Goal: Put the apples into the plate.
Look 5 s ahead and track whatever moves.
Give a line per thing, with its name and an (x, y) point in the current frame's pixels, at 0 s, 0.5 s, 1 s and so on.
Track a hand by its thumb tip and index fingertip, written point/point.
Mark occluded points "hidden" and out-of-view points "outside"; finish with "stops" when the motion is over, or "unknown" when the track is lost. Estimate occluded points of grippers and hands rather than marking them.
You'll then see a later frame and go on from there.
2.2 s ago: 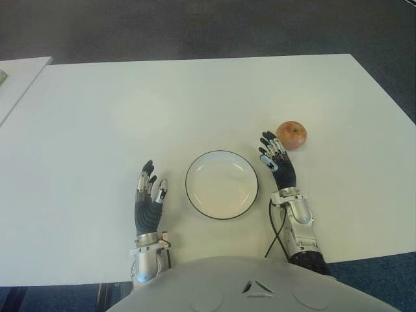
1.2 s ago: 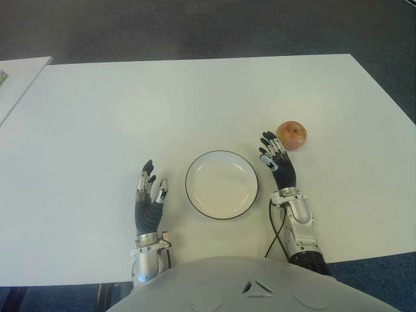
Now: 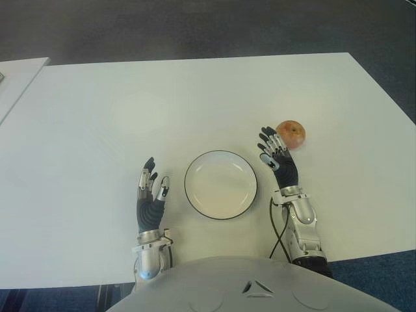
right robot hand: (261, 155)/(265, 128) (262, 146)/(268, 111) (258, 136)/(268, 92) (261, 129)/(270, 83) (270, 123)/(273, 83) (274, 124)/(277, 88) (276, 126)/(281, 93) (274, 128)/(278, 96) (272, 132)/(276, 100) (271, 138)/(274, 106) (268, 142)/(272, 109)

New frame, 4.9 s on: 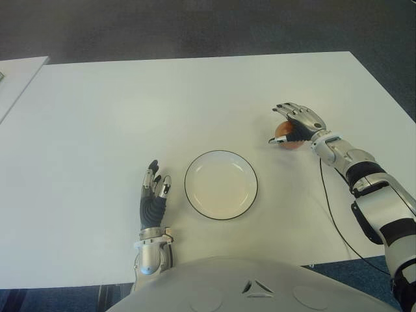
right robot hand: (268, 142)/(272, 109) (267, 142)/(272, 110) (266, 142)/(272, 111) (267, 142)/(274, 110) (268, 141)/(275, 110) (268, 141)/(275, 110) (268, 142)/(276, 114) (268, 141)/(280, 123) (267, 138)/(282, 122) stops

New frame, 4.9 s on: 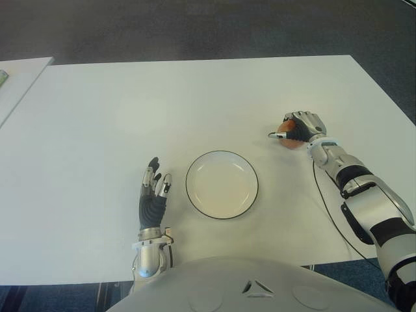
red-yellow apple: (292, 135) (293, 135) (293, 135) (290, 133) (287, 131) (282, 130) (271, 131) (260, 134) (253, 134) (238, 146) (231, 161)
right robot hand: (268, 136)/(284, 122) (269, 136)/(284, 122) (270, 137)/(283, 123) (269, 138)/(279, 121) (266, 137)/(276, 118) (262, 137)/(271, 118) (254, 142)/(258, 119) (245, 150)/(245, 122) (240, 155)/(238, 123) (230, 172)/(222, 136) (225, 189)/(213, 151)

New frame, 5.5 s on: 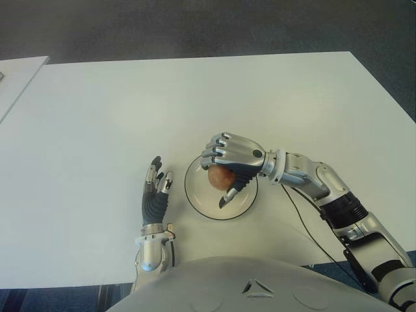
red-yellow apple: (223, 175) (220, 185) (220, 187) (221, 187) (225, 190) (225, 192) (223, 195) (224, 196) (229, 194) (225, 187) (224, 179)
right robot hand: (220, 207)/(203, 168) (218, 218)/(200, 179) (218, 218)/(201, 179) (219, 218)/(190, 176) (225, 220)/(186, 177) (225, 221)/(187, 178) (221, 215)/(188, 174) (220, 214)/(188, 172) (220, 212)/(188, 170) (224, 200)/(195, 159) (243, 171)/(225, 139)

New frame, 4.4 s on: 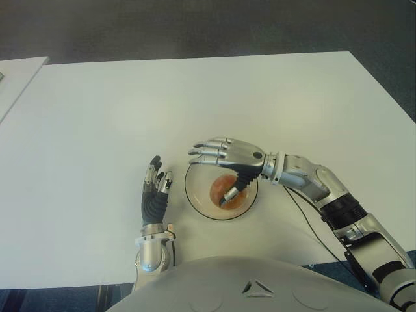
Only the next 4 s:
red-yellow apple: (225, 189) (224, 181) (223, 173) (221, 169) (219, 170) (219, 169) (220, 169) (220, 170) (218, 173)
left robot hand: (170, 172)/(161, 161) (169, 172)/(160, 161) (168, 173)/(159, 161) (166, 174)/(156, 163) (162, 177)/(151, 165) (159, 177)/(148, 165) stops
right robot hand: (220, 206)/(189, 162) (239, 177)/(219, 143) (258, 147)/(249, 123) (271, 136)/(267, 117) (275, 149)/(268, 129) (274, 153)/(269, 132) (273, 156)/(270, 135) stops

